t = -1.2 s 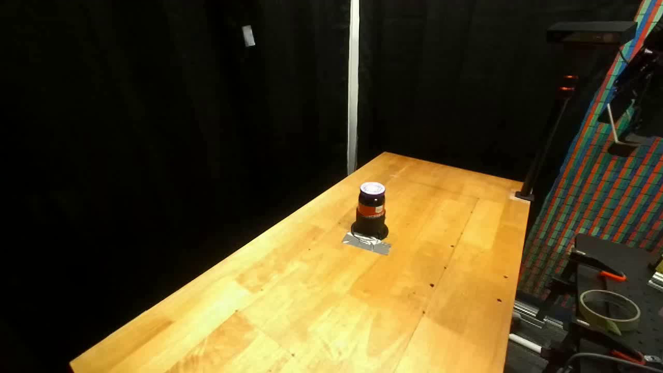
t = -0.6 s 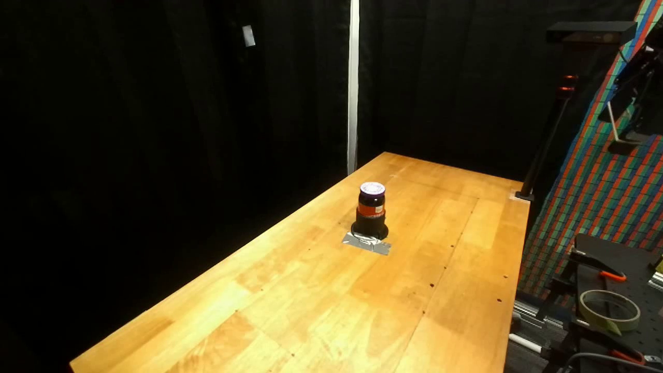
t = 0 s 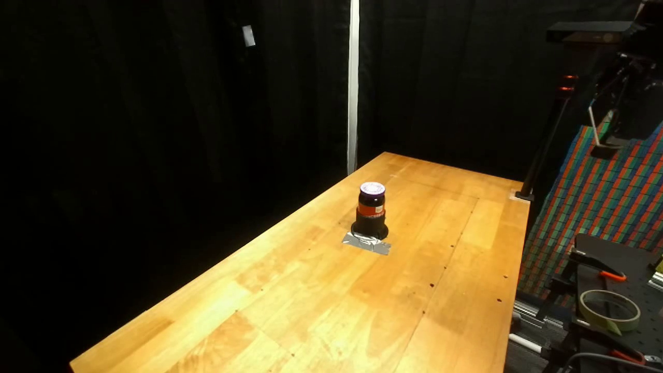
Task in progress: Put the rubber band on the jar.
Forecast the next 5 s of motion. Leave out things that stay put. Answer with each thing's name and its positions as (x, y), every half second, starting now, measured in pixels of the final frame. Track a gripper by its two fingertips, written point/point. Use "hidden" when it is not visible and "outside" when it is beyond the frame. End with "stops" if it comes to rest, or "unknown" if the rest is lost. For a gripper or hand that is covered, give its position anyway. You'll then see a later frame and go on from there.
thin tan rubber band: (605, 126) (480, 146) (401, 167) (387, 173) (372, 179) (369, 184) (372, 189) (373, 193) (370, 191) (369, 190) (374, 193)
gripper: (586, 123)/(596, 153) (484, 144)/(478, 167) (409, 164)/(392, 182) (379, 170)/(359, 186) (375, 173)/(355, 189) (376, 181)/(357, 198) (377, 188)/(357, 203) (387, 192)/(366, 207) (381, 191)/(359, 203) (381, 190)/(357, 200) (385, 195)/(361, 205)

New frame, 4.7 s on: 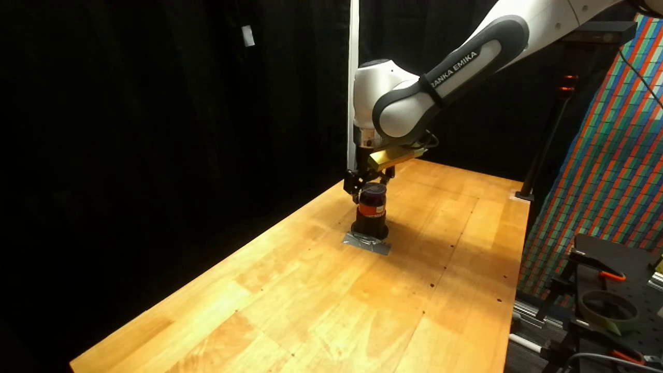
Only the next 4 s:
thin tan rubber band: (369, 190) (378, 195) (384, 200) (378, 198) (377, 193) (378, 195) (380, 197) (380, 195) (374, 197)
gripper: (382, 192)/(357, 202) (393, 196)/(369, 207) (407, 202)/(387, 213) (397, 206)/(391, 209) (395, 190)/(392, 191) (393, 188)/(391, 188) (398, 205)/(396, 205) (398, 197)/(396, 197) (400, 196)/(398, 195)

